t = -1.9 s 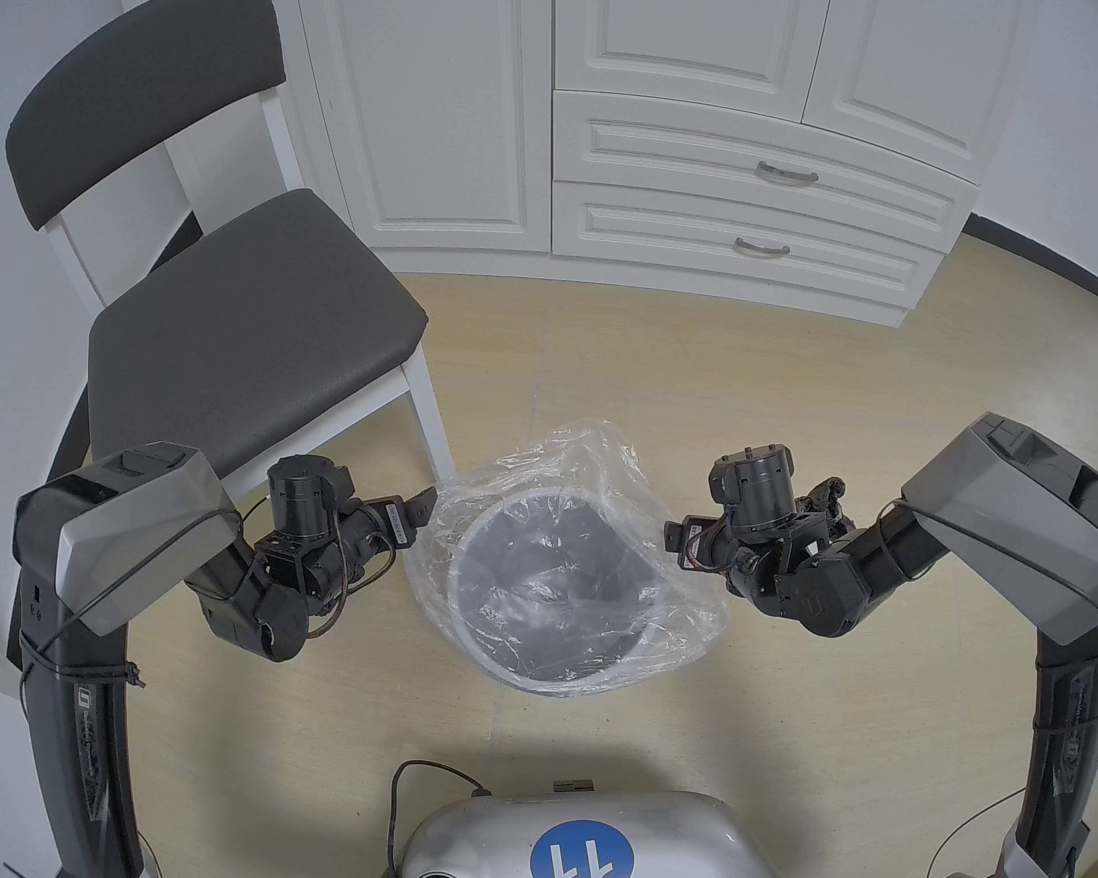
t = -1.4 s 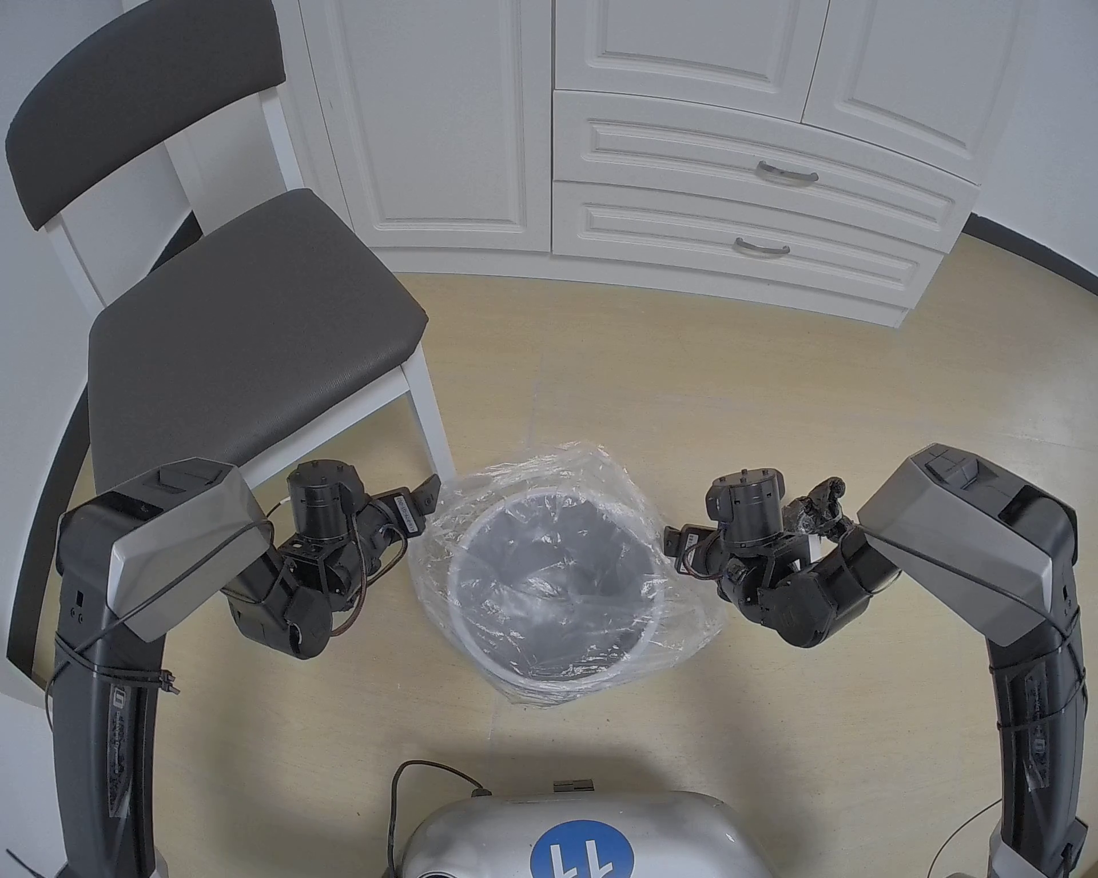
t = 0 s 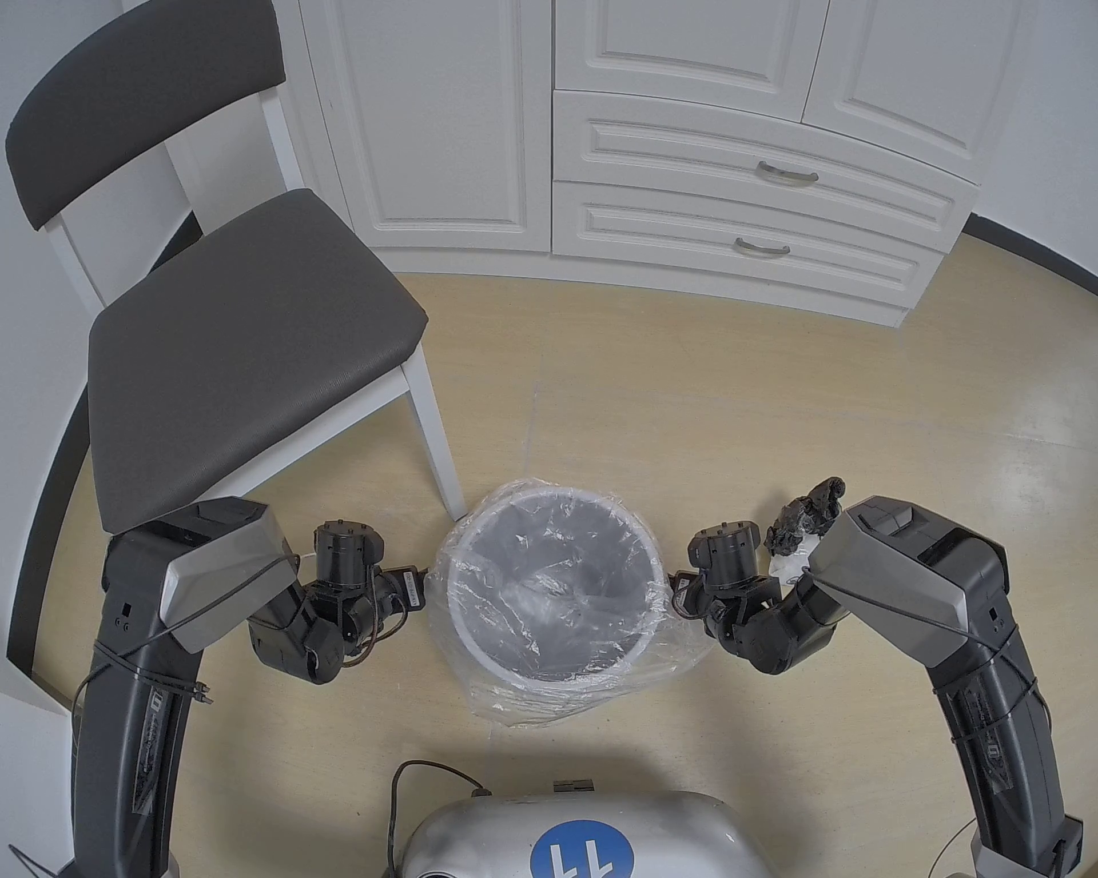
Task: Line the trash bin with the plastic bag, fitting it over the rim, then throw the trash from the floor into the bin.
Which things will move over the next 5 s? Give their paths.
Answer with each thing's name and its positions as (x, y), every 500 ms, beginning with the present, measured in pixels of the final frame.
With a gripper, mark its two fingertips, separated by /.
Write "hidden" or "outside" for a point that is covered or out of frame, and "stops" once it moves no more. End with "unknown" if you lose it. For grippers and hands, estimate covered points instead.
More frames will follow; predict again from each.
robot's left gripper: (367, 579)/(432, 570) (320, 554)/(387, 551) (332, 539)/(404, 546) (354, 560)/(426, 569) (371, 597)/(439, 601) (371, 606)/(438, 610) (369, 599)/(436, 603) (366, 594)/(434, 599) (352, 584)/(422, 594) (324, 564)/(399, 585) (289, 534)/(372, 566)
robot's right gripper: (670, 576)/(736, 586) (693, 576)/(764, 577) (706, 574)/(782, 566) (702, 580)/(779, 571) (692, 595)/(769, 583) (675, 606)/(751, 594) (665, 617)/(736, 611) (687, 611)/(761, 596) (679, 553)/(765, 530) (605, 561)/(692, 524) (587, 612)/(665, 570)

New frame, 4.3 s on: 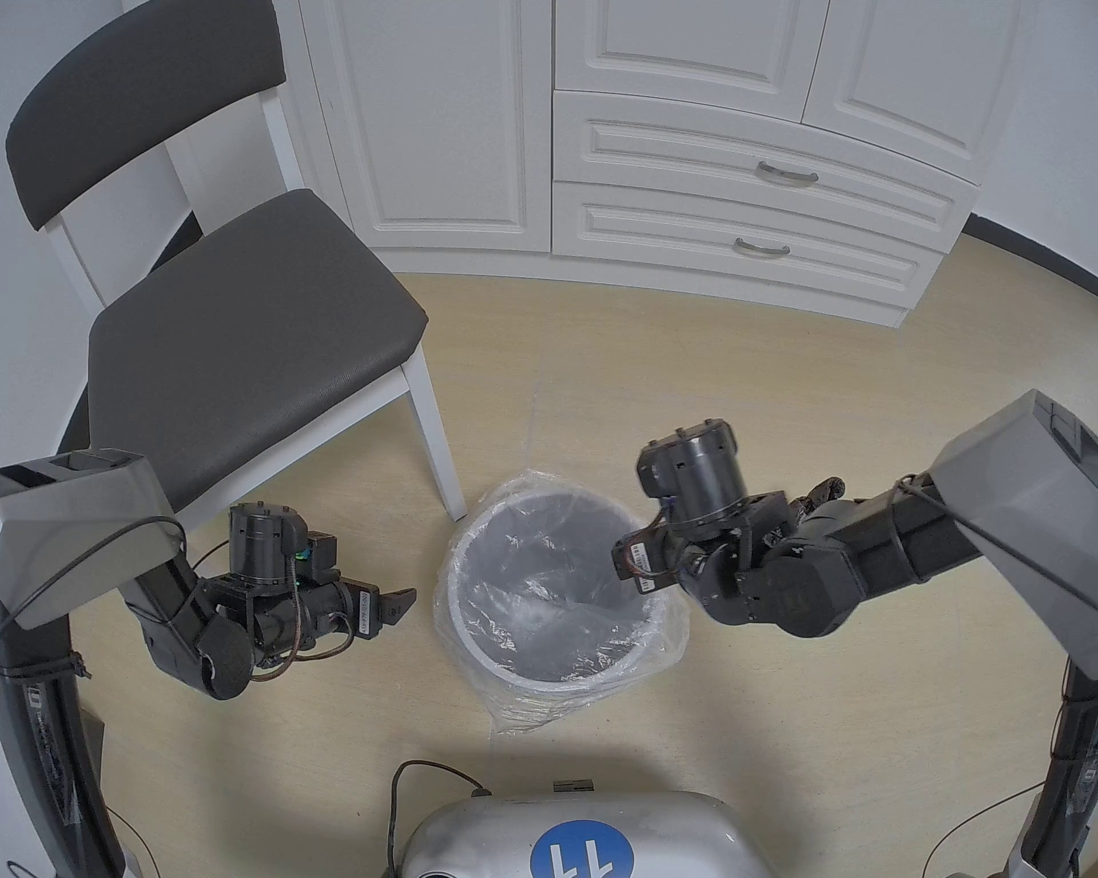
robot's left gripper: (338, 576)/(410, 594) (309, 550)/(388, 578) (231, 512)/(319, 547) (133, 578)/(217, 624) outside/(64, 603) outside/(8, 683) outside/(52, 720) (31, 725)/(111, 763) (51, 739)/(130, 779) stops
robot's right gripper: (627, 543)/(716, 512) (591, 596)/(671, 554) (598, 632)/(673, 587) (609, 646)/(685, 597) (587, 601)/(673, 561) (640, 490)/(739, 465) (728, 389)/(815, 391) (758, 392)/(835, 401) (756, 421)/(824, 426) (791, 479)/(853, 477) (811, 464)/(872, 464)

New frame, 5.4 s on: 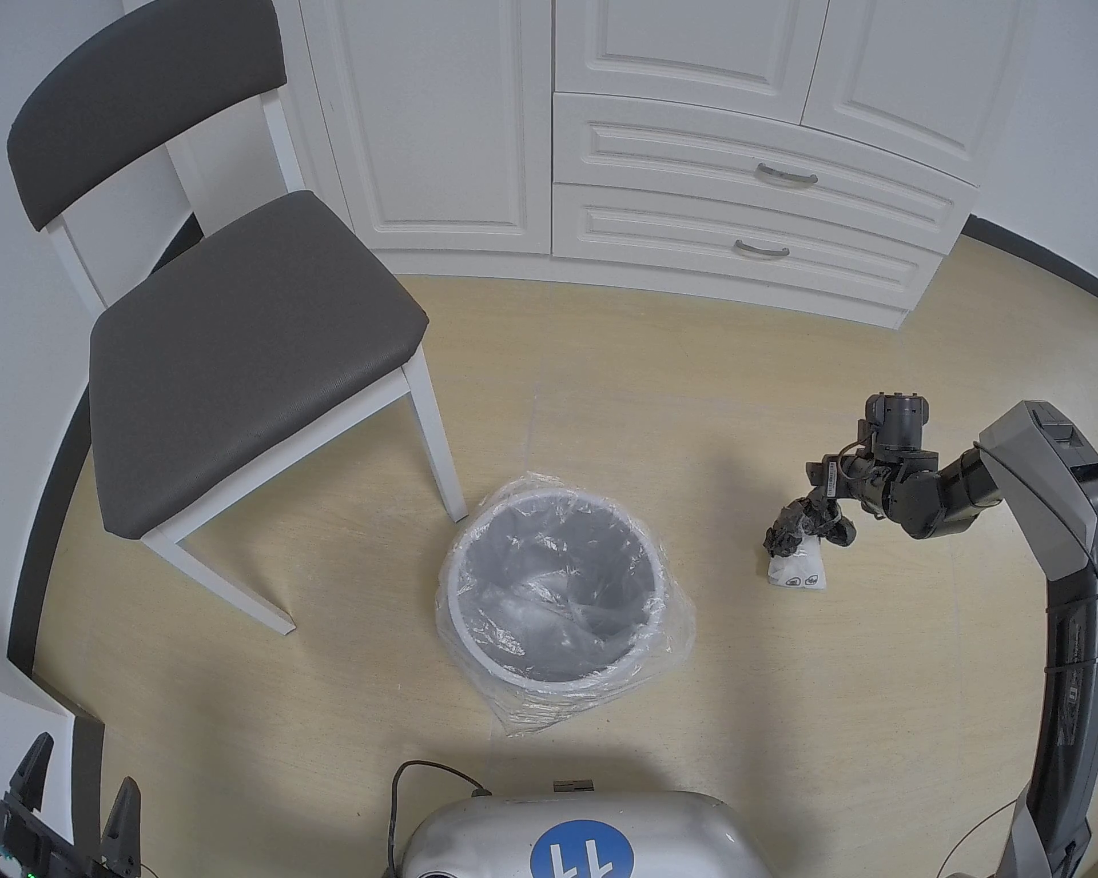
crumpled black and white trash: (805, 537) (805, 537) (799, 538) (802, 533) (812, 508) (806, 492) (765, 453) (717, 478) (669, 504) (632, 528) (618, 538)
robot's right gripper: (813, 467)/(875, 466) (803, 489)/(862, 488) (800, 530)/(856, 530) (823, 535)/(826, 535) (829, 506)/(832, 506) (830, 488)/(833, 489) (799, 444)/(803, 444) (744, 438)/(748, 436) (684, 487)/(688, 485) (657, 505)/(661, 502) (650, 516)/(654, 513)

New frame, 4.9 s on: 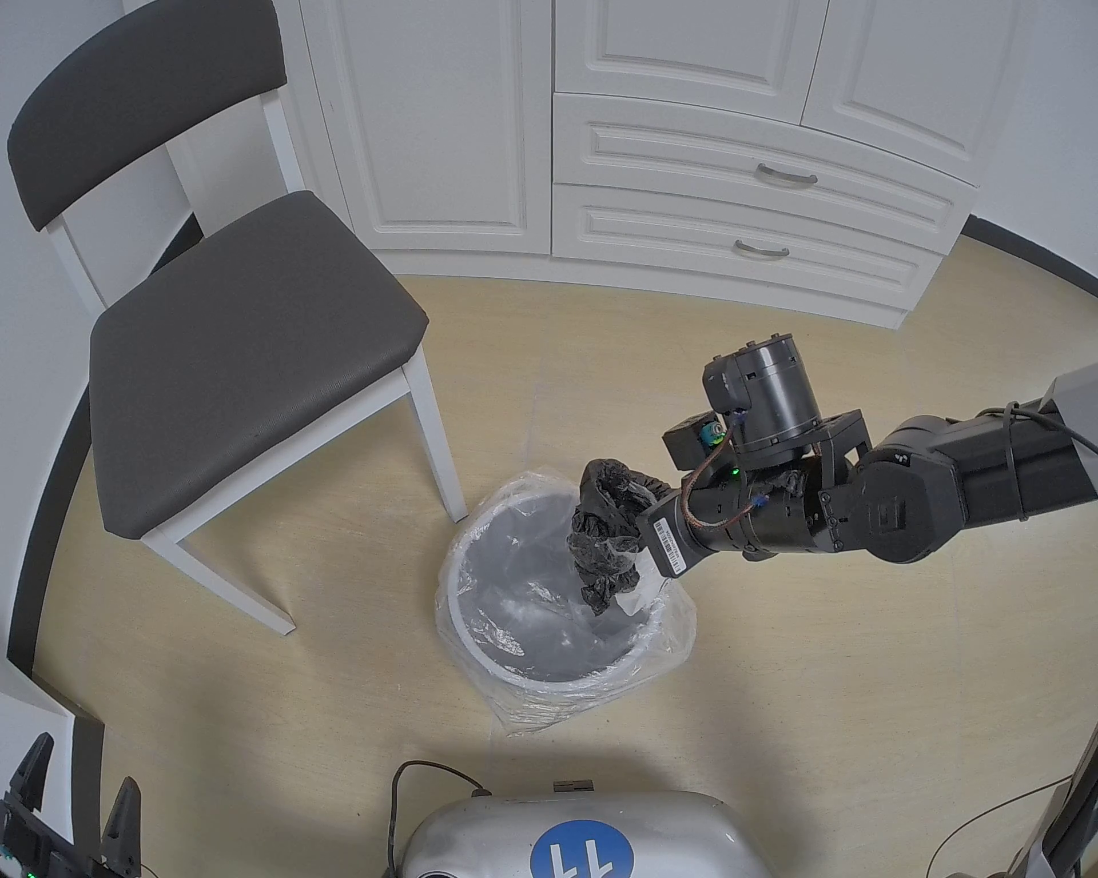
crumpled black and white trash: (619, 538) (614, 537) (597, 559) (577, 583) (562, 587) (568, 581) (571, 585) (555, 588) (547, 598) (551, 594) (554, 607)
robot's right gripper: (649, 515)/(654, 512) (646, 513)/(650, 510) (629, 540)/(634, 538) (588, 547)/(592, 545) (592, 574)/(597, 572) (587, 557)/(591, 554) (608, 547)/(612, 544) (586, 563)/(590, 560) (546, 602)/(550, 599) (579, 579)/(583, 576) (589, 592)/(593, 589)

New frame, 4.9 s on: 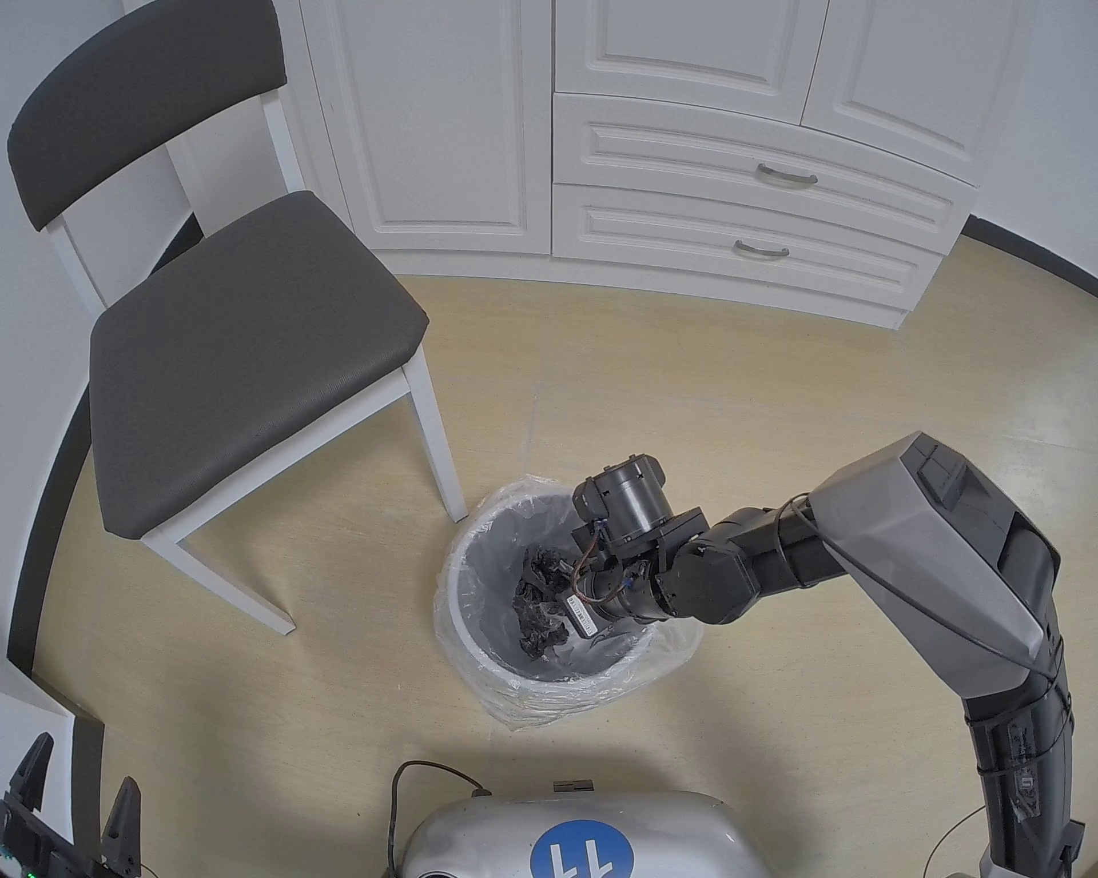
clear plastic bag: (563, 602) (561, 602) (559, 604) (560, 627) (562, 651) (563, 674) (560, 633) (558, 607) stops
crumpled black and white trash: (556, 604) (549, 619) (539, 617) (541, 642) (543, 668) (546, 693) (546, 650) (546, 623) stops
robot's left gripper: (51, 738)/(130, 779) (84, 745)/(165, 805) (142, 788)/outside (144, 792)/outside (123, 771)/outside (115, 764)/(192, 867) (116, 765)/(191, 867) (115, 764)/(193, 872) (65, 741)/outside outside/(35, 669) outside/(66, 605)
robot's right gripper: (587, 588)/(591, 586) (561, 616)/(622, 571) (567, 586)/(640, 535) (622, 527)/(712, 484) (705, 507)/(795, 483) (762, 511)/(845, 496) (779, 551)/(856, 542) (796, 551)/(871, 544) (810, 548)/(883, 544) (819, 548)/(896, 541) (912, 496)/(989, 478)

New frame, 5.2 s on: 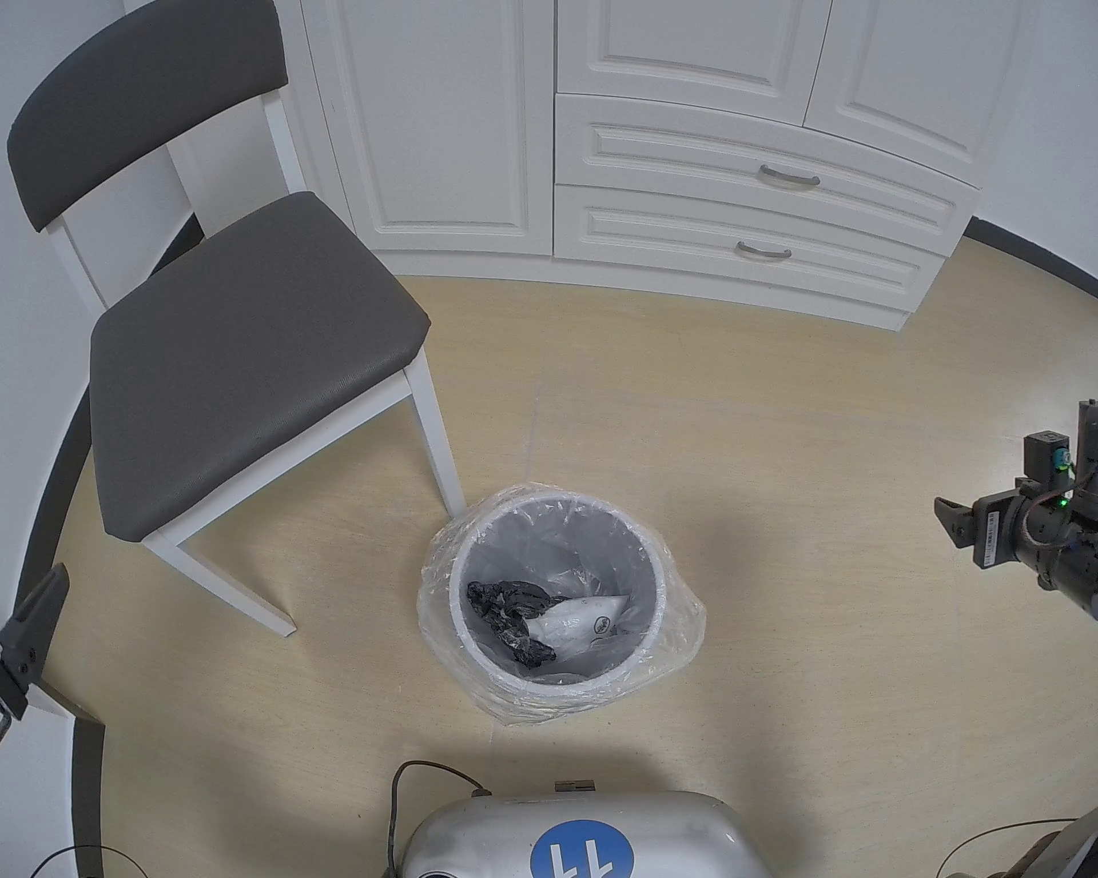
robot's left gripper: outside/(61, 568) outside/(12, 473) outside outside outside outside/(60, 725) (37, 732)/(107, 759) stops
robot's right gripper: (942, 503)/(1018, 484) (1068, 426)/outside outside outside outside (1095, 677)/outside (1029, 741)/(1084, 698) (1051, 717)/outside (1042, 726)/(1096, 694) (1027, 743)/(1083, 699) (1031, 738)/(1094, 698)

